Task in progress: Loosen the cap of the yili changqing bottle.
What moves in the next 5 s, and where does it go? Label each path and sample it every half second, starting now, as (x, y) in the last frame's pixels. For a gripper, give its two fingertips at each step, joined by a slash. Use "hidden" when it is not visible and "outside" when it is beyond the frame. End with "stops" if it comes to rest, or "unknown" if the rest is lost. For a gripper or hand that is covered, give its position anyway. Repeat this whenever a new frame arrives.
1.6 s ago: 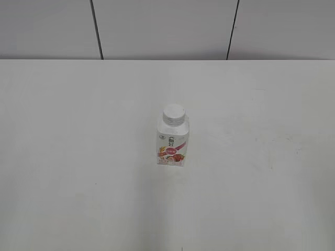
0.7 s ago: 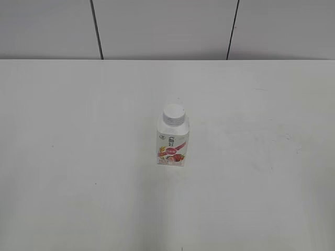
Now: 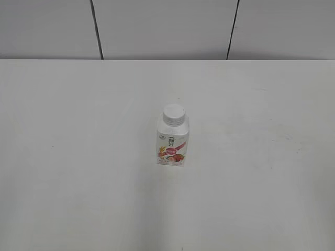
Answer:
robot's left gripper: outside outside outside outside outside outside outside (45, 92)/(64, 100) (93, 106)/(106, 125) (139, 118)/(148, 138) (162, 124)/(169, 145)

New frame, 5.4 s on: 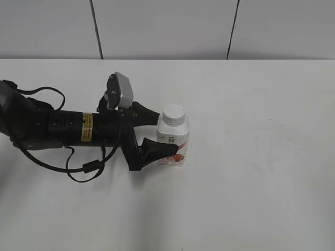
robot's right gripper: outside outside outside outside (315, 96)/outside (235, 84)/(262, 81) (177, 89)/(204, 88) (164, 98)/(191, 96) (164, 108)/(191, 106) (165, 112)/(187, 110) (163, 115)/(180, 111)

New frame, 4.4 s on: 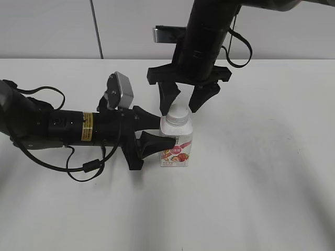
white bottle cap: (177, 113) (177, 113) (177, 113) (177, 109) (183, 94) (217, 78) (256, 102) (261, 123) (251, 131) (248, 134) (248, 134)
robot's left gripper: (170, 129)/(175, 143) (171, 129)/(175, 143) (170, 129)/(175, 143) (170, 128)/(175, 142) (170, 128)/(175, 142) (170, 128)/(175, 142) (170, 128)/(175, 142) (170, 128)/(175, 142) (170, 128)/(175, 142) (170, 128)/(175, 143) (163, 129)/(168, 152)
robot's right gripper: (164, 112)/(189, 109) (163, 113)/(181, 111) (165, 117)/(173, 106) (169, 117)/(165, 103) (168, 97)/(166, 81) (202, 79)/(212, 69) (256, 106)/(272, 101) (244, 121)/(260, 118) (242, 123)/(258, 121) (238, 126)/(263, 122) (244, 117)/(269, 113)

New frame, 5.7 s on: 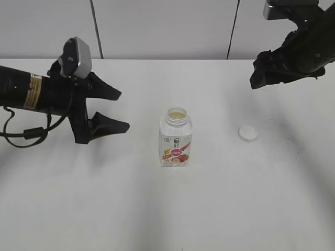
robot's left gripper: (122, 100)/(127, 123) (46, 24)/(68, 49) outside outside outside outside outside stops
robot's right gripper: (254, 85)/(282, 79) (283, 48)/(313, 34) (321, 24)/outside (313, 50)/outside outside outside outside outside outside stops

